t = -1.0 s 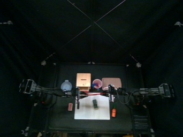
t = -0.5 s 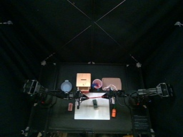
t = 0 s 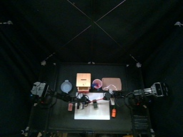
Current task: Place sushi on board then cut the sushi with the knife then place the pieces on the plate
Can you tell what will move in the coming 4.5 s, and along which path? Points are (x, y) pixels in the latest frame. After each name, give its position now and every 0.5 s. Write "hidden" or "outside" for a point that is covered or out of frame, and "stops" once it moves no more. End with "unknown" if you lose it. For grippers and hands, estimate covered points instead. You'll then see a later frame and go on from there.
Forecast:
toy sushi slice: (95, 101) (95, 101) (95, 101) (95, 101) (94, 94) (93, 89) stops

